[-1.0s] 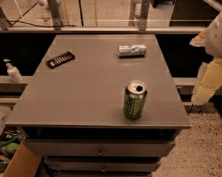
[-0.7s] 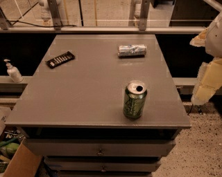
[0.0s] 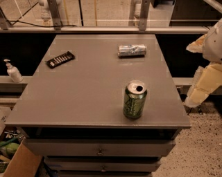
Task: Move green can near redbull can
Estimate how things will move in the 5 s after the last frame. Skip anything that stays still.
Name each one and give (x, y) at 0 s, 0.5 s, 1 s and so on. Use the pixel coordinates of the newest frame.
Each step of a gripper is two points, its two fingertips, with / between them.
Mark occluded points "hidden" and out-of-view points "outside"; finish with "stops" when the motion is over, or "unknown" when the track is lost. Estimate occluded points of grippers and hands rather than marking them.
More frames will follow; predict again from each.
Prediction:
green can: (135, 100) (135, 100) (135, 100) (133, 102) (131, 104) (134, 102) (148, 92) (162, 83) (164, 85) (157, 76) (150, 67)
robot gripper: (187, 48)/(188, 104) (174, 61)/(174, 110) (158, 70)/(156, 114) (144, 78)/(142, 114) (131, 86)/(129, 113) (127, 88)/(124, 109) (141, 78)/(138, 97) (156, 68)/(152, 85) (159, 70)/(154, 87) (151, 62)/(147, 77) (144, 55)/(140, 67)

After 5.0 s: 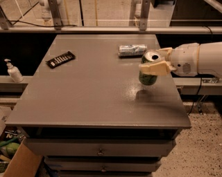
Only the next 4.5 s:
green can: (150, 67) (152, 60) (154, 53) (155, 50) (153, 52) (152, 52) (150, 52) stops
robot gripper: (144, 55)/(140, 67) (146, 48)/(142, 59) (148, 42)/(145, 51) (149, 39)/(146, 47) (147, 41)/(144, 49) (146, 41)/(142, 49) (145, 41)/(140, 52) (145, 41)/(137, 54) (147, 39)/(137, 58) (169, 40)/(149, 60)

